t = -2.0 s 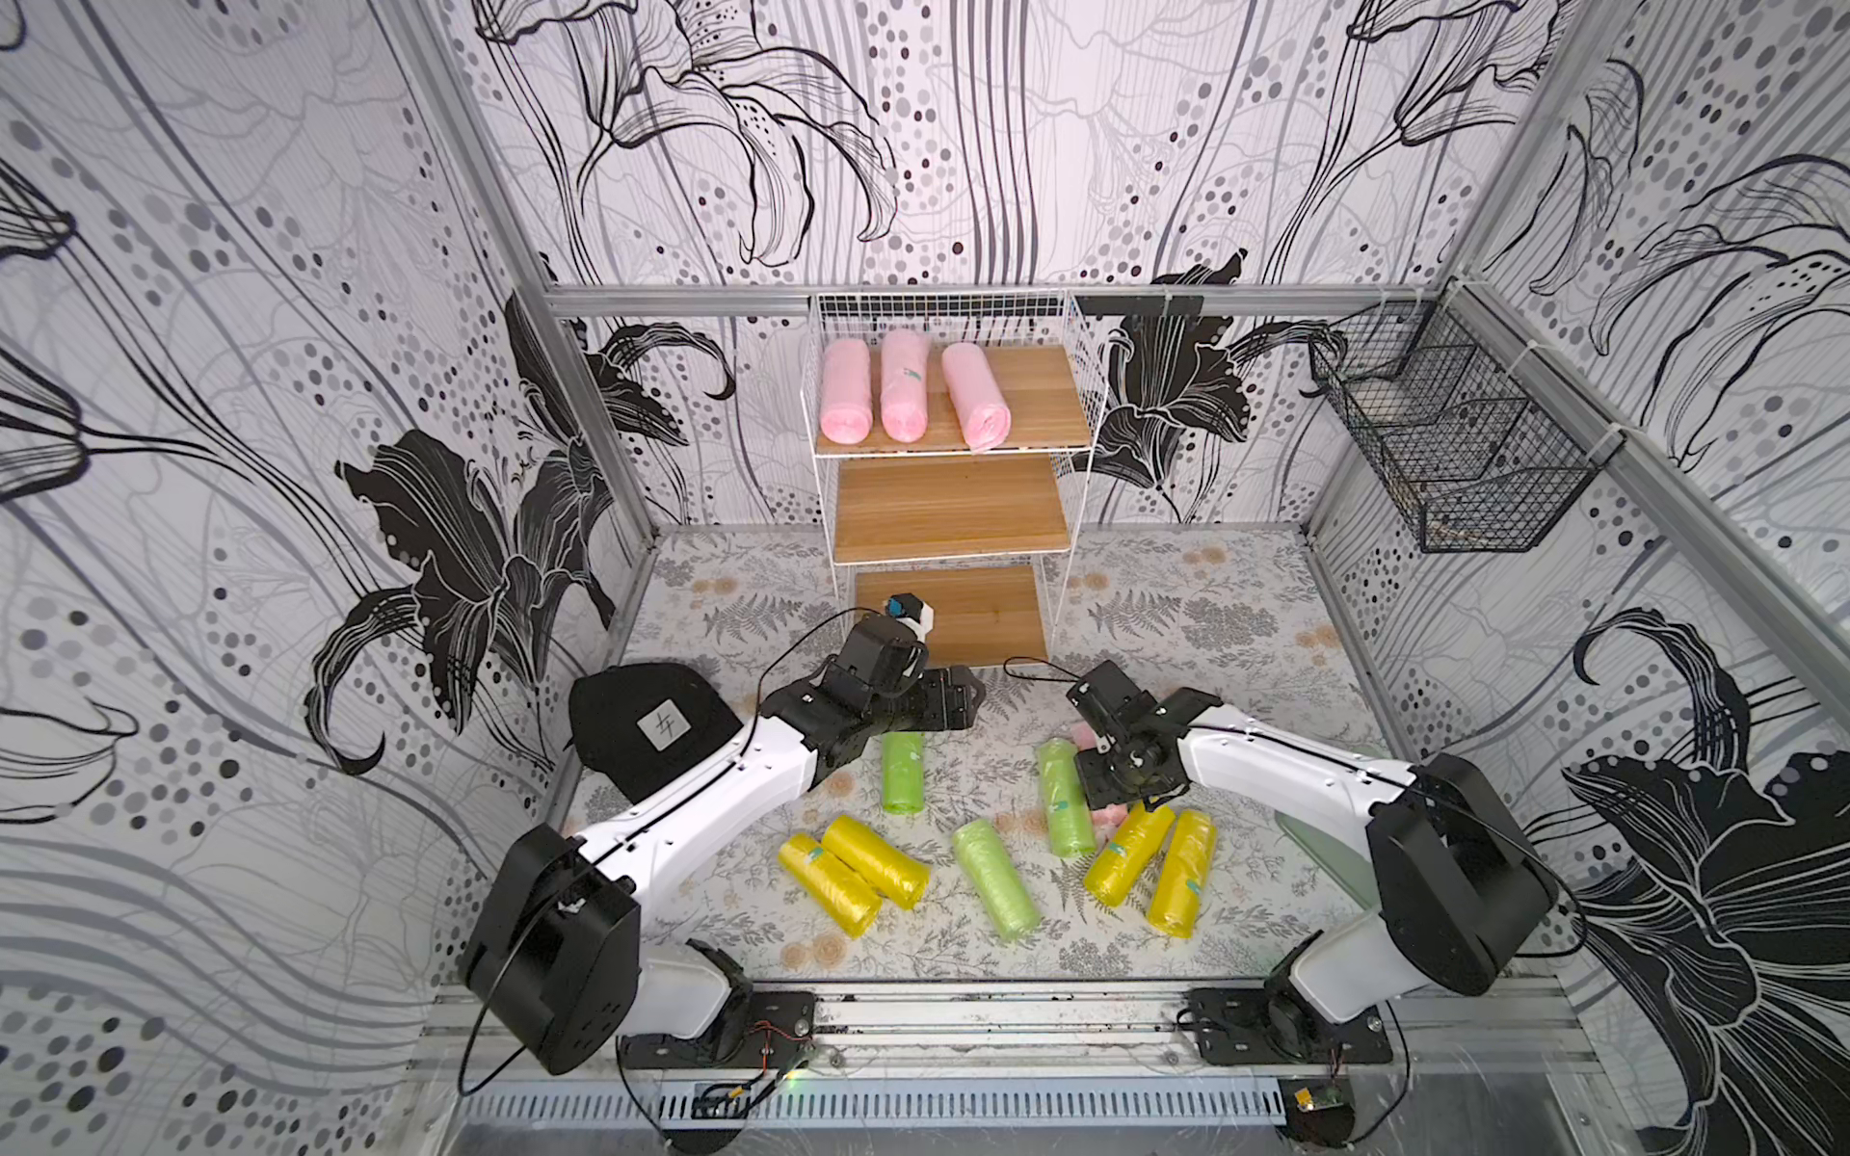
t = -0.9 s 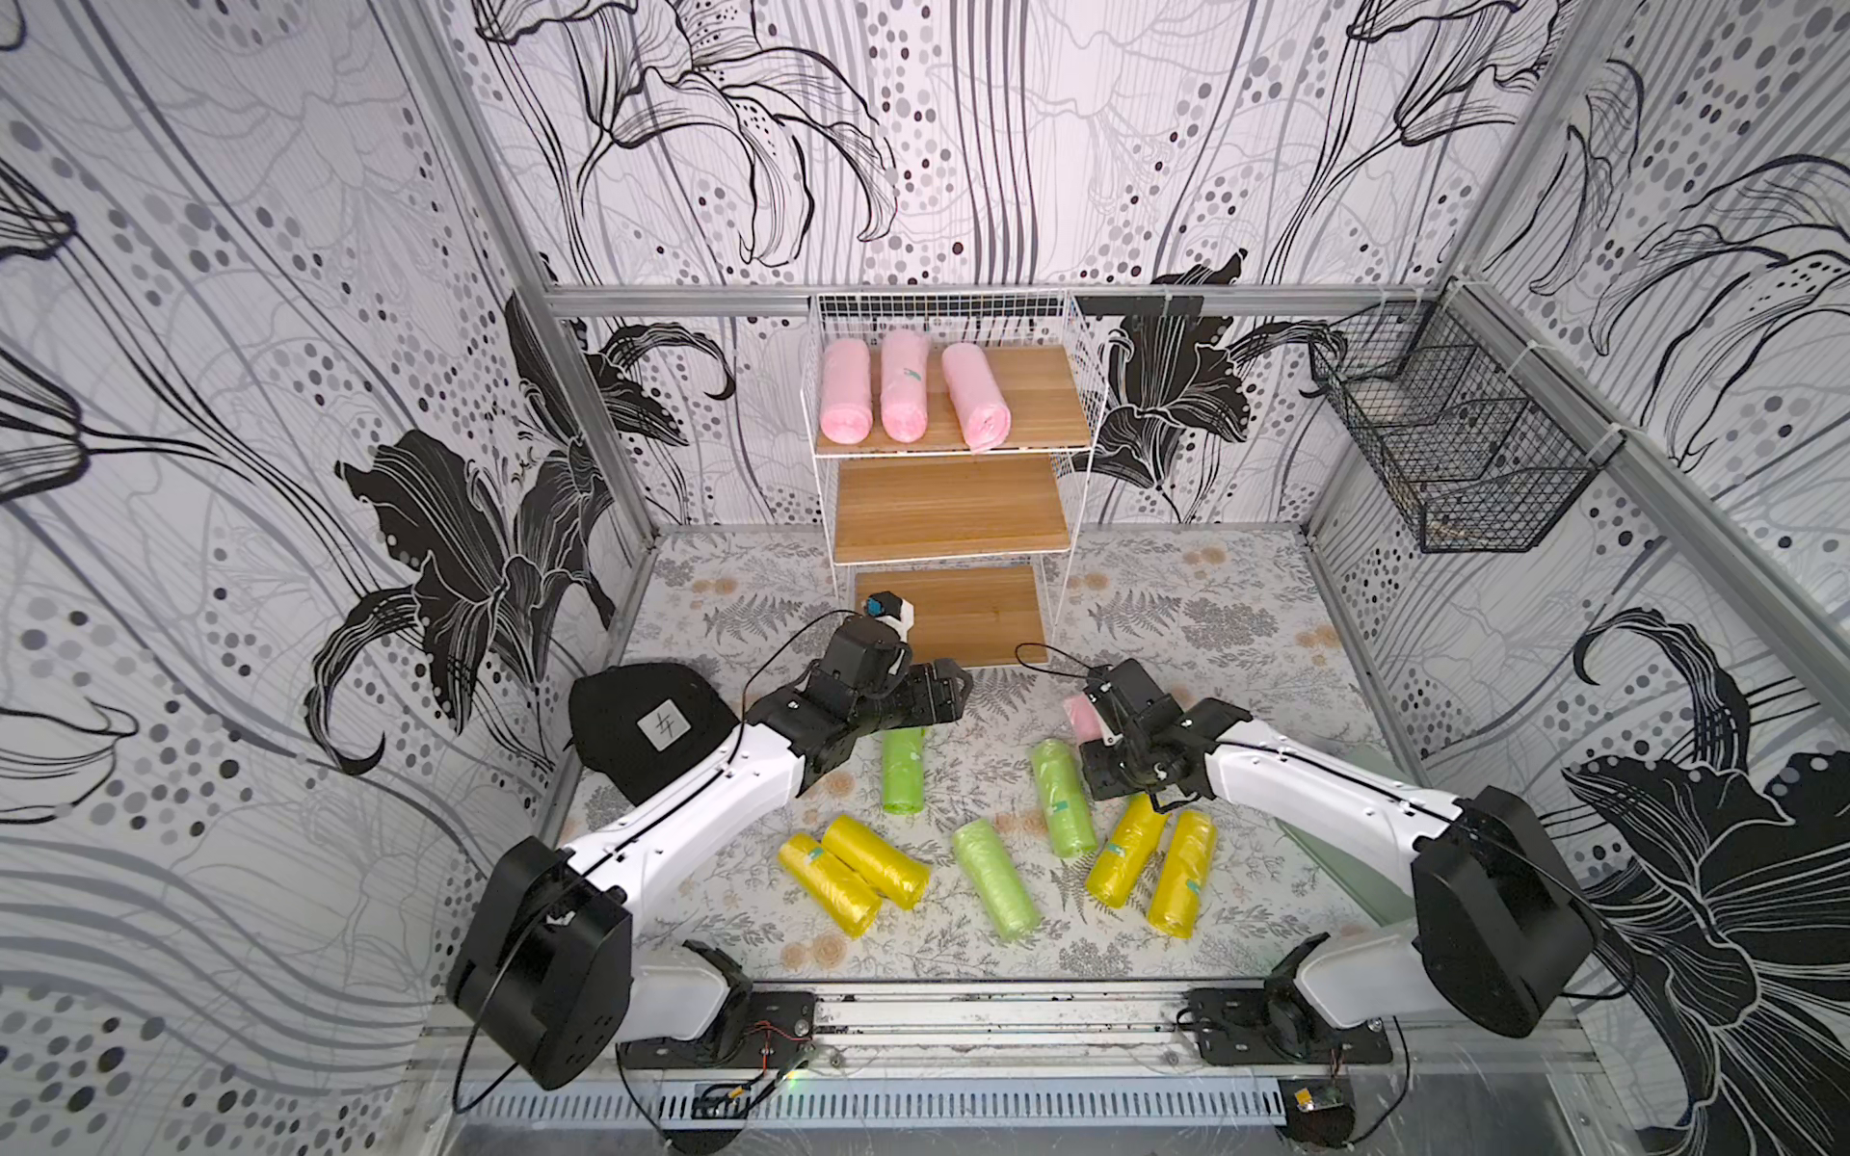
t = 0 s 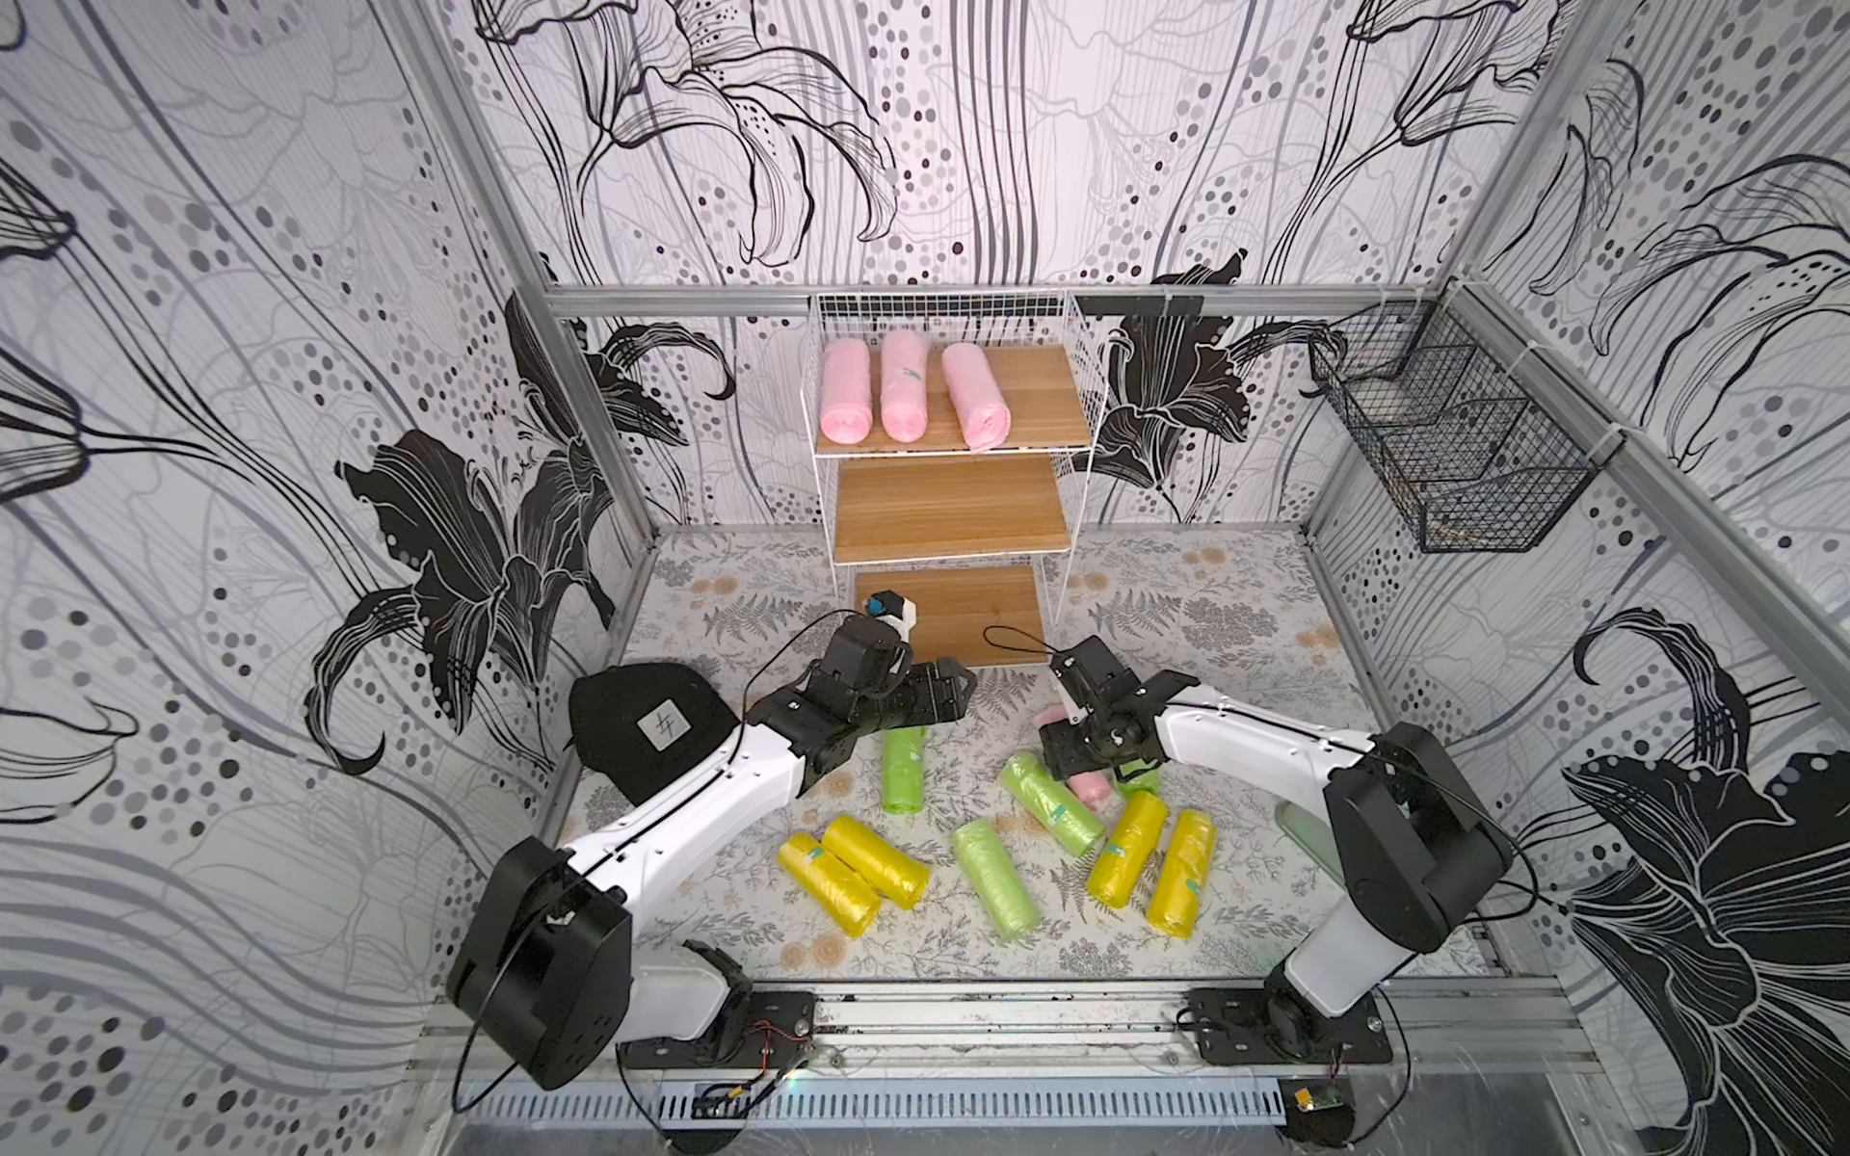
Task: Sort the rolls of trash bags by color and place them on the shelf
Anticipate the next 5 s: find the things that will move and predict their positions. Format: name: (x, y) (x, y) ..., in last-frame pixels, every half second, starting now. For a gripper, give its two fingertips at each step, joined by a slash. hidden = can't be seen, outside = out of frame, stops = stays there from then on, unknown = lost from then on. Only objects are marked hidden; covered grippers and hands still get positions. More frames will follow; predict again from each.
pink trash bag roll: (1075, 754) (1075, 754) (1070, 735) (1045, 683) (1025, 685) (1007, 685) (987, 643) (976, 624) (976, 617) (977, 616) (1012, 587)
left gripper: (971, 673)/(966, 711) (971, 673)/(964, 709) (961, 662)/(961, 693) (964, 628)/(998, 647) (991, 622)/(1023, 647) (975, 624)/(1006, 645) (941, 596)/(968, 605) (927, 585)/(948, 593) (927, 580)/(947, 591) stops
right gripper: (1049, 760)/(1096, 746) (1056, 767)/(1099, 753) (1056, 757)/(1097, 742) (1034, 720)/(1074, 705) (1015, 718)/(1055, 700) (1000, 695)/(1038, 690) (993, 656)/(1028, 655) (980, 647)/(1015, 638) (981, 643)/(1014, 632) (985, 638)/(1017, 628) (1021, 612)/(1053, 600)

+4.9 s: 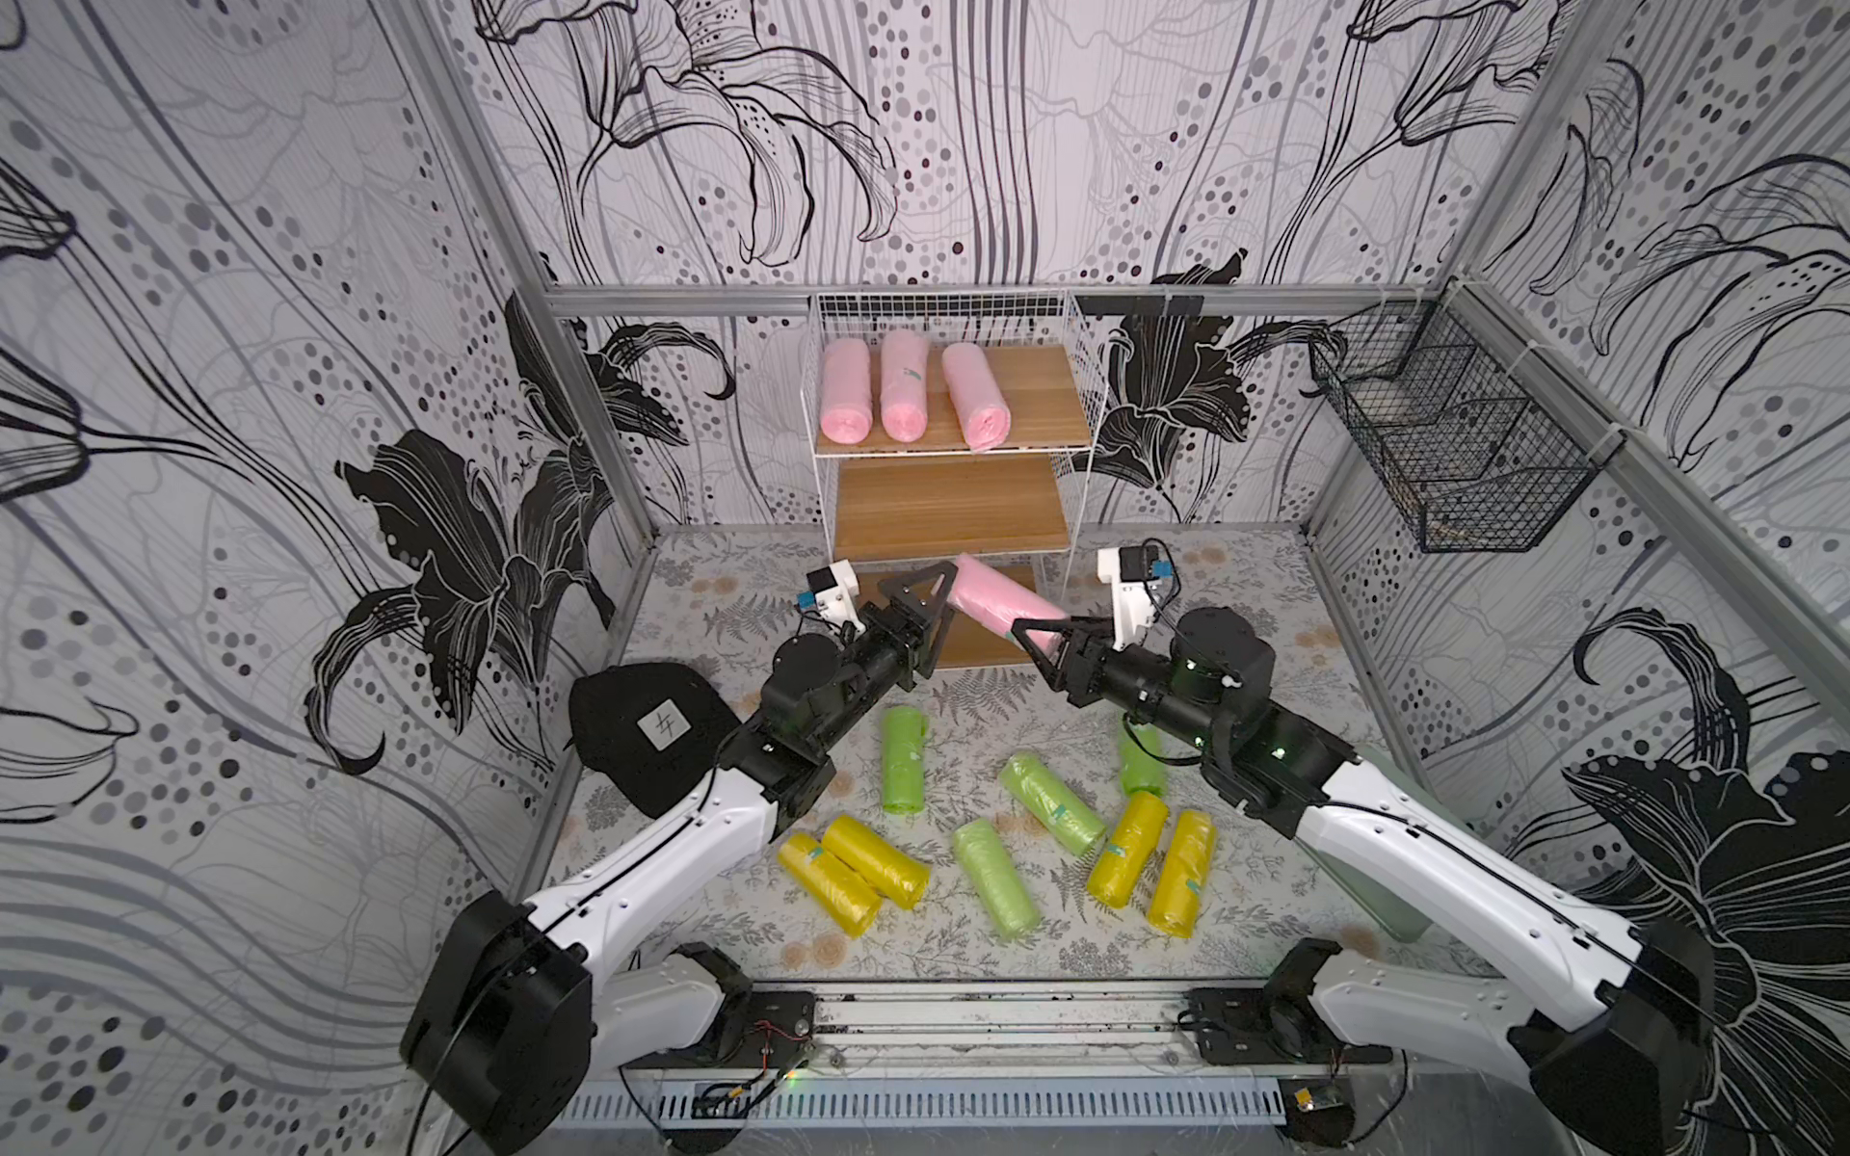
pink trash bag roll: (1006, 607) (1054, 459) (1036, 394) (1013, 360) (1017, 357) (1025, 367) (1030, 371) stops
left gripper: (936, 569)/(957, 587) (926, 585)/(957, 592) (930, 597)/(962, 602) (931, 598)/(963, 604) (931, 598)/(961, 604) (931, 600)/(962, 606) (932, 614)/(959, 627) (935, 632)/(953, 658) (934, 666)/(942, 702) (893, 734)/(933, 736) (882, 746)/(928, 741)
right gripper: (1015, 630)/(1046, 618) (1061, 497)/(1098, 483) (1032, 430)/(1069, 415) (1003, 399)/(1045, 387) (1004, 394)/(1045, 382) (1005, 398)/(1051, 388) (1016, 409)/(1055, 414) (1036, 424)/(1060, 449) (1069, 471)/(1083, 514) (1056, 686)/(1075, 717) (1035, 740)/(1053, 769)

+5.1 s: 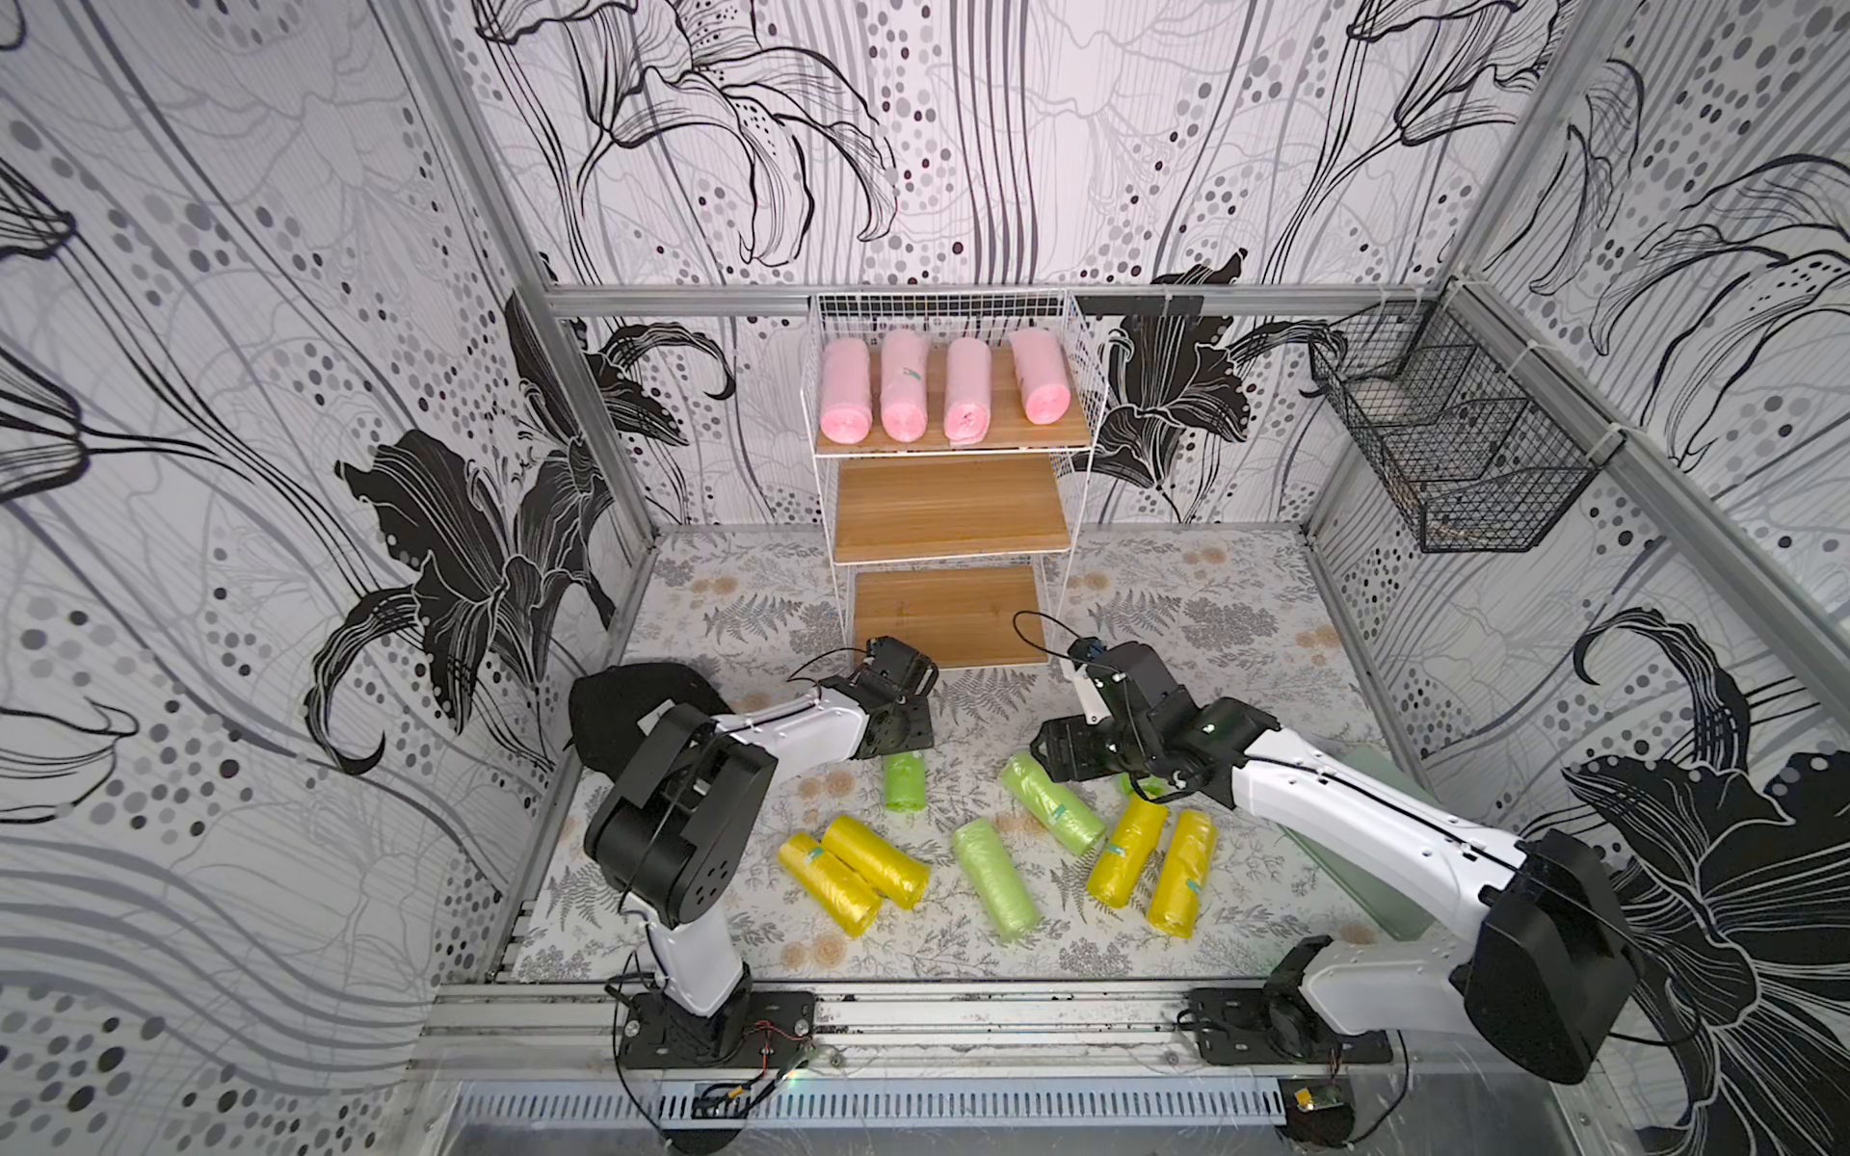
green trash bag roll: (902, 760) (906, 727) (907, 690) (908, 653) (933, 644) (971, 592) (1009, 540) (1003, 518) (1003, 502) stops
left gripper: (882, 746)/(928, 740) (873, 707)/(916, 704) (866, 663)/(903, 663) (859, 618)/(890, 621) (881, 615)/(913, 621) (874, 608)/(905, 611) (867, 601)/(896, 601) (886, 611)/(917, 618) stops
right gripper: (1032, 740)/(1049, 769) (1002, 724)/(1023, 742) (969, 701)/(994, 706) (936, 679)/(966, 670) (930, 670)/(965, 659) (965, 624)/(1003, 613) (1000, 578)/(1041, 566) (994, 553)/(1032, 542) (989, 534)/(1027, 525) stops

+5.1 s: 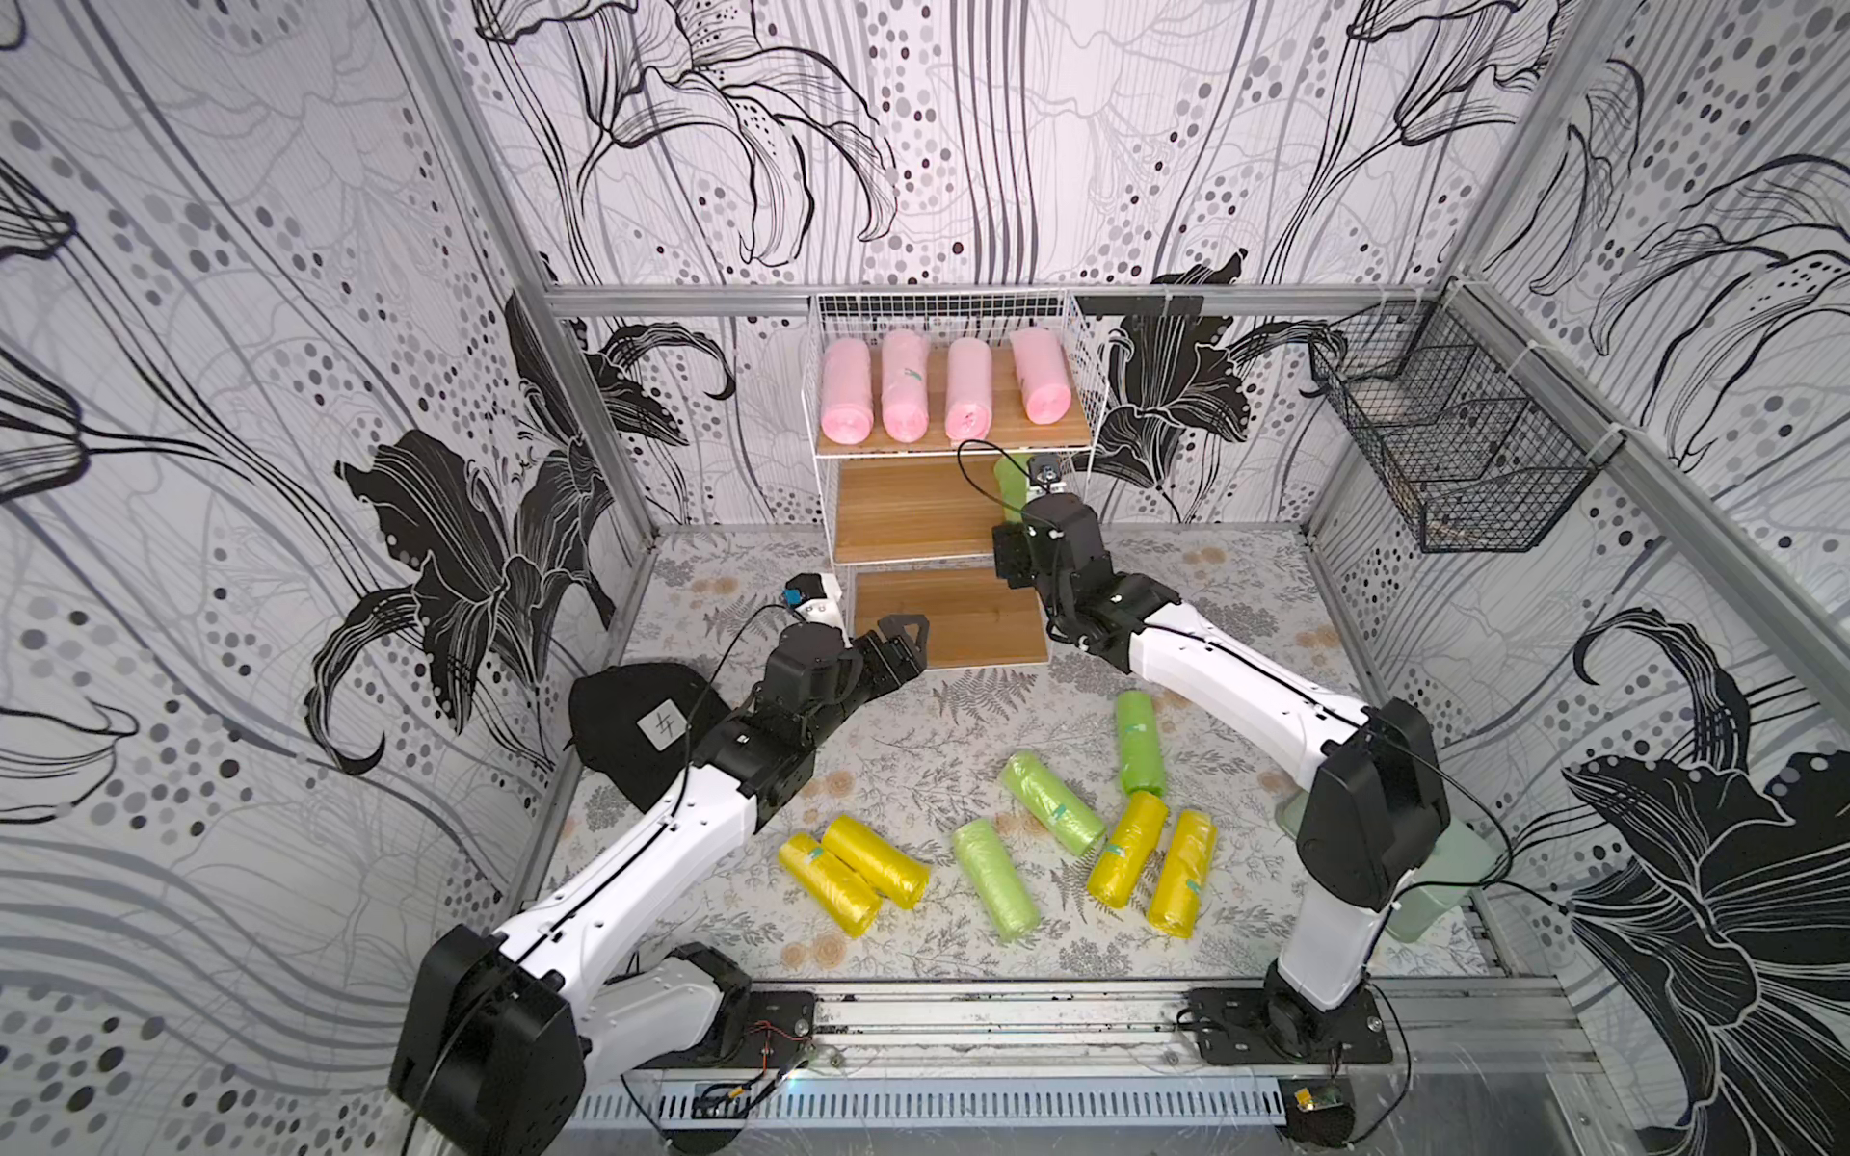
light green trash bag roll: (1055, 803) (1055, 803) (1055, 803) (1055, 803) (1055, 803) (1055, 803) (1055, 803) (1055, 803) (1055, 803) (1055, 806) (1052, 740)
left gripper: (896, 618)/(928, 627) (893, 621)/(925, 630) (876, 618)/(899, 627) (844, 618)/(867, 644) (813, 618)/(836, 661) (832, 624)/(849, 673) (933, 670)/(929, 717) (924, 675)/(922, 718) (922, 679)/(922, 720) (916, 679)/(916, 720) (887, 682)/(925, 688)
right gripper: (994, 532)/(1035, 523) (1000, 540)/(1041, 535) (1000, 552)/(1023, 561) (980, 549)/(1006, 559) (961, 547)/(989, 558) (988, 572)/(1009, 602) (1051, 705)/(1079, 736) (1048, 796)/(1074, 828) (1035, 806)/(1064, 838) (1020, 803)/(1067, 786) (1026, 725)/(1067, 720)

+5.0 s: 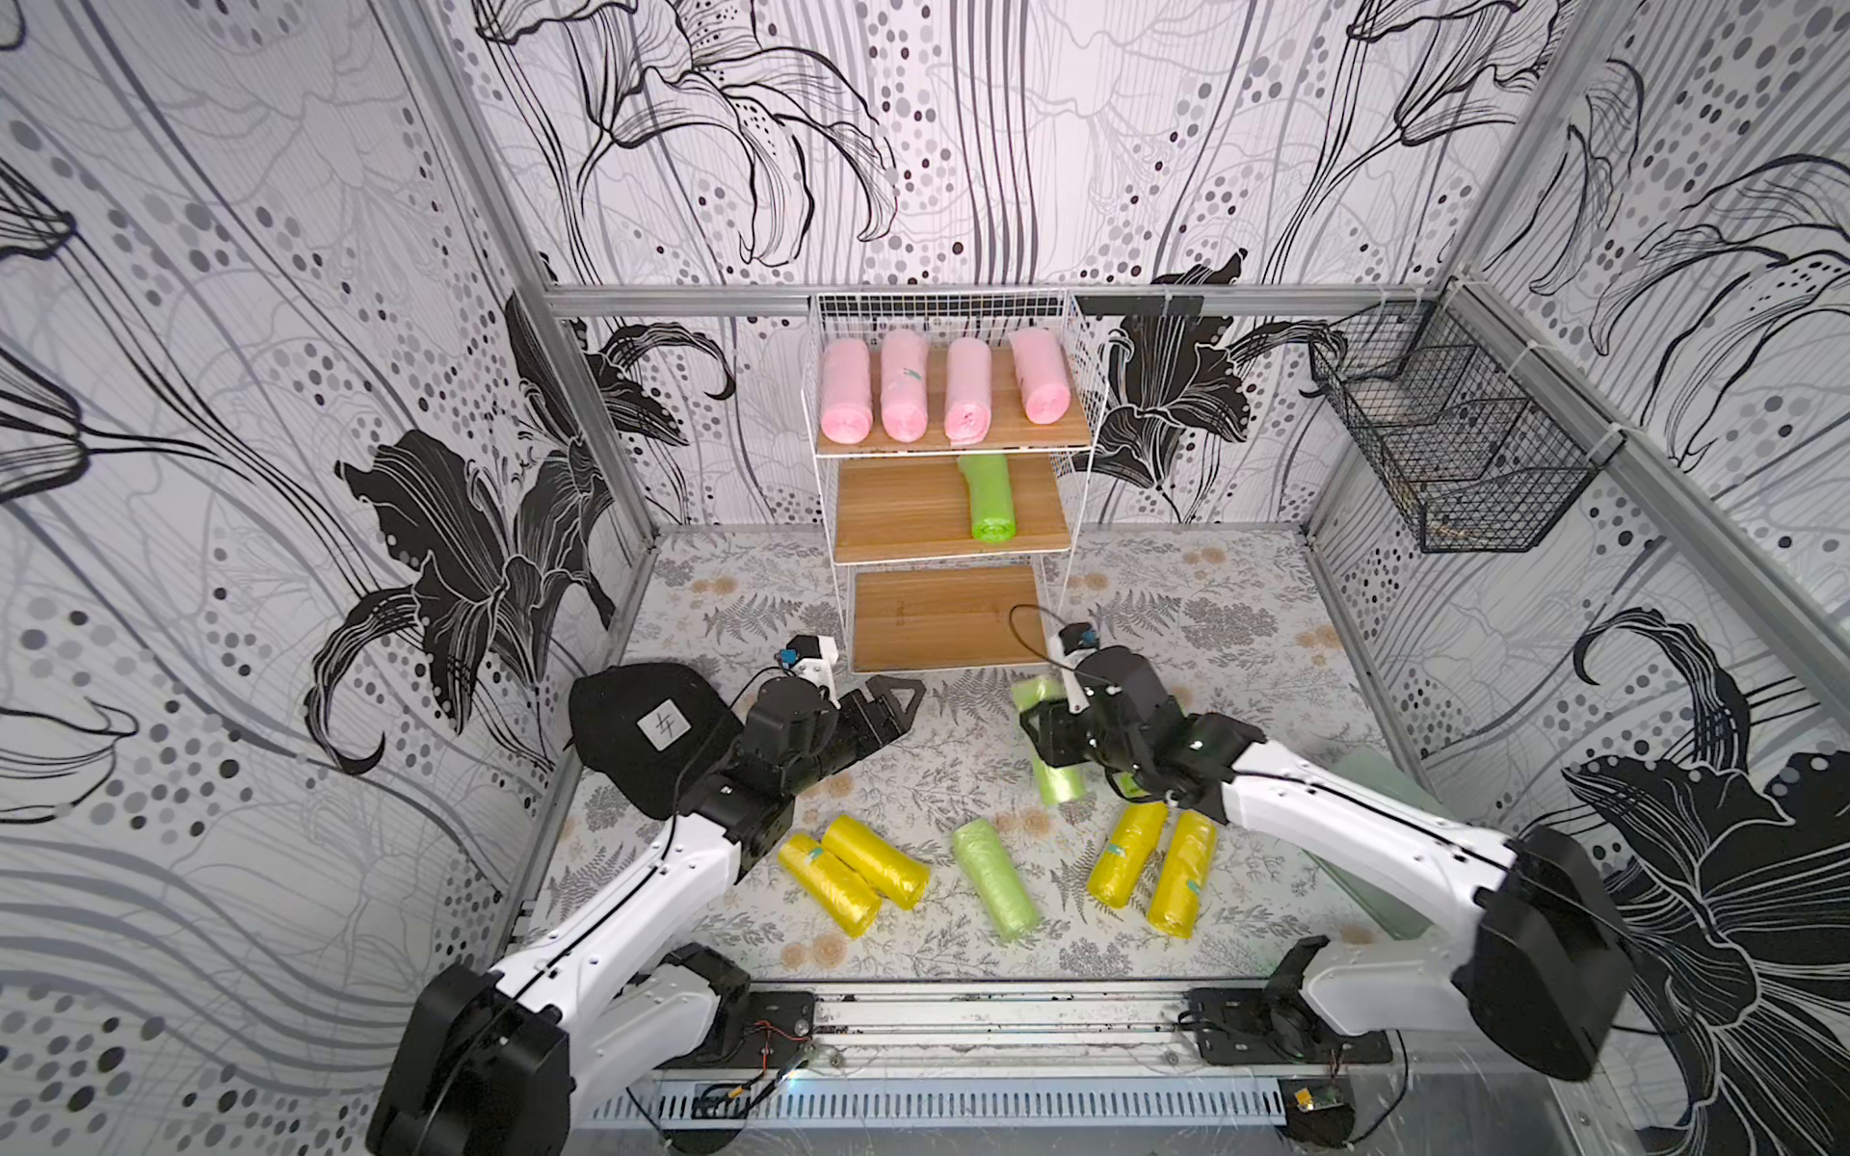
light green trash bag roll: (1052, 740) (1029, 673) (1019, 649) (1009, 636) (1003, 635) (980, 630) (896, 576) (886, 534) (866, 512) stops
left gripper: (887, 682)/(925, 688) (931, 676)/(968, 682) (960, 664)/(992, 672) (968, 659)/(1000, 665) (960, 652)/(992, 658) (942, 647)/(974, 653) (866, 607)/(904, 604) (864, 559)/(906, 556) (843, 531)/(887, 528) (836, 521)/(884, 521) (844, 543)/(889, 552)
right gripper: (1026, 725)/(1067, 720) (1020, 647)/(1058, 656) (1016, 621)/(1053, 632) (1009, 610)/(1046, 621) (1005, 606)/(1043, 617) (1000, 598)/(1035, 610) (1049, 590)/(1057, 637) (1069, 609)/(1070, 658) (1086, 617)/(1084, 669) (1090, 632)/(1087, 680) (1093, 660)/(1104, 694)

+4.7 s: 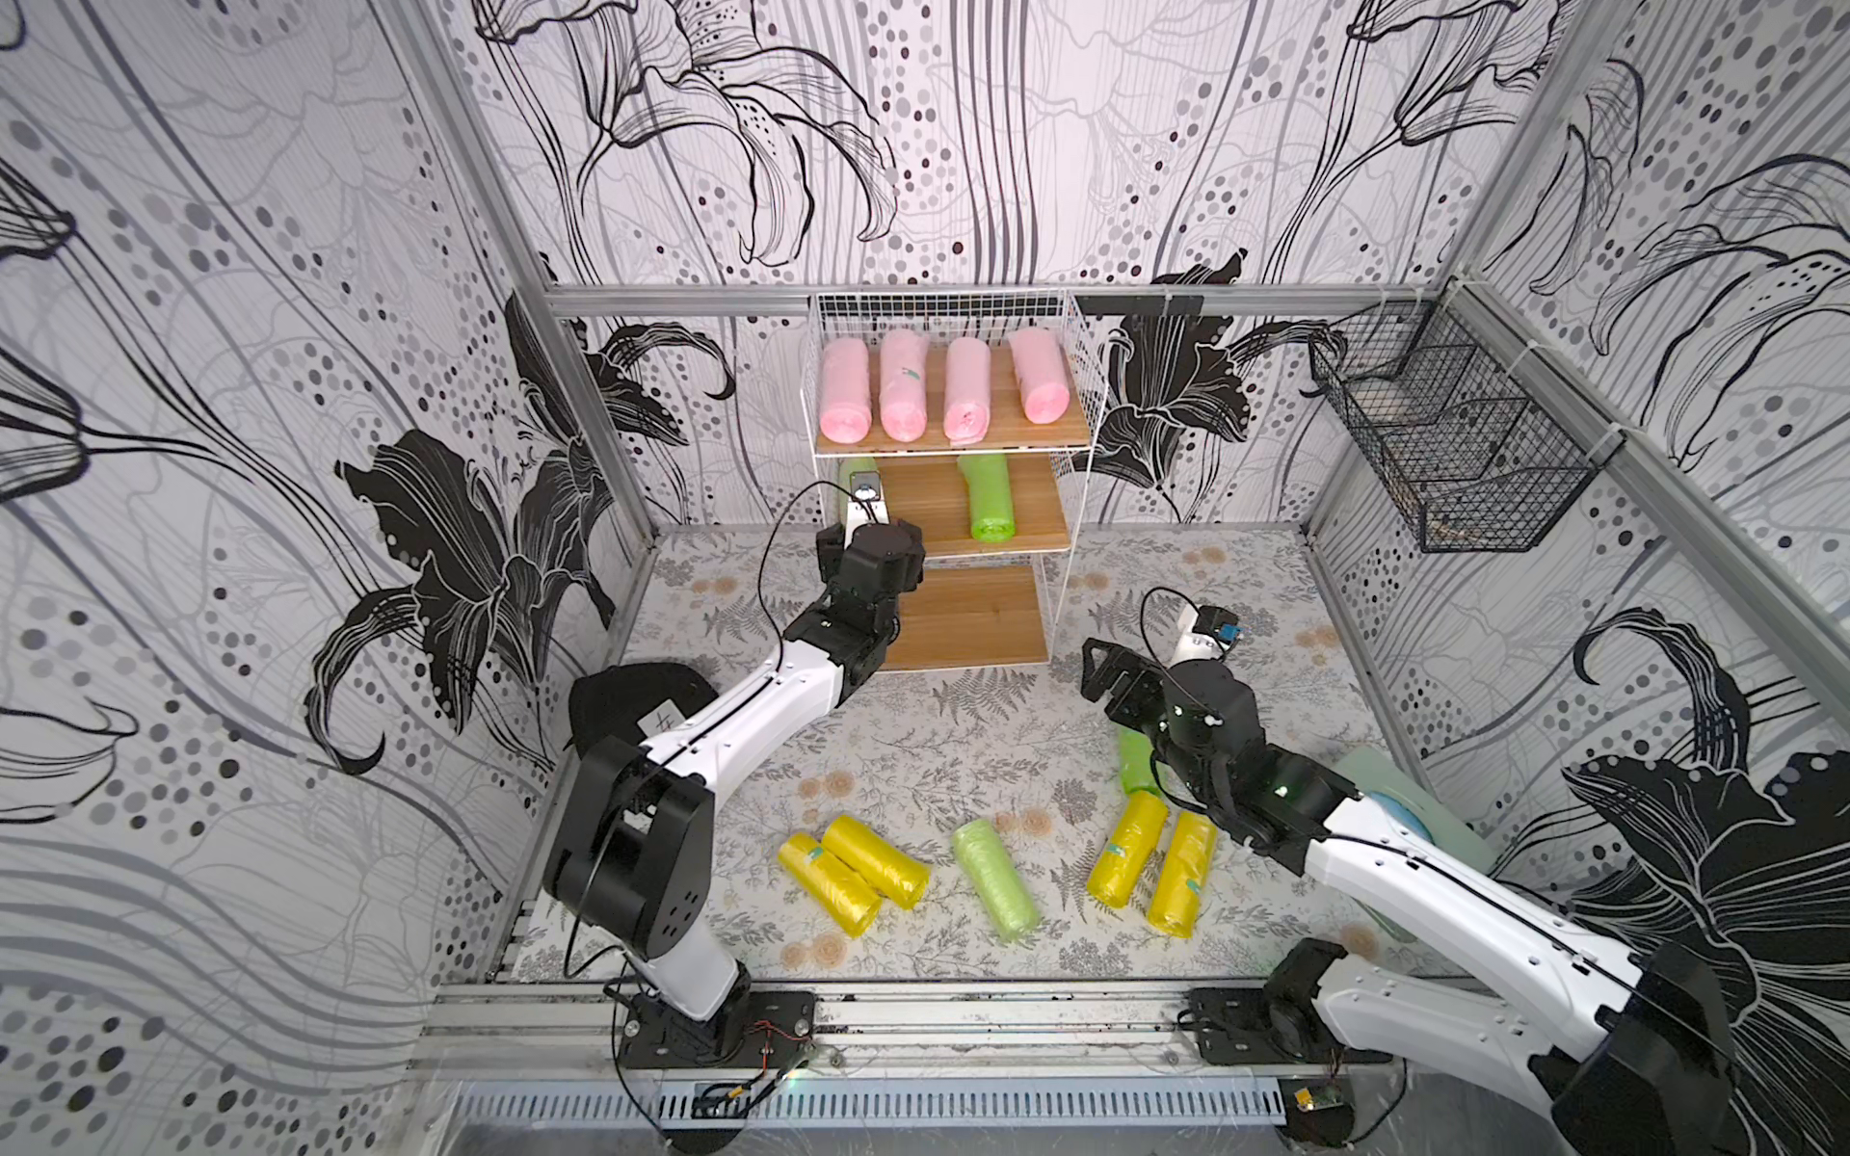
green trash bag roll: (1139, 743) (1139, 743) (1139, 743) (1139, 737) (1138, 715) (1136, 692) (1103, 675) (1079, 659) (1072, 652) stops
left gripper: (832, 520)/(890, 520) (854, 564)/(887, 580) (878, 607)/(891, 639) (902, 639)/(916, 675) (916, 640)/(937, 661) (929, 641)/(958, 646) (968, 649)/(1004, 651) (1020, 659)/(1054, 666) stops
right gripper: (1090, 644)/(1087, 691) (1096, 673)/(1119, 697) (1103, 700)/(1147, 706) (1111, 708)/(1163, 711) (1124, 677)/(1168, 691) (1137, 646)/(1172, 671) (1117, 624)/(1143, 657) (1100, 611)/(1120, 647) (1095, 605)/(1112, 643) stops

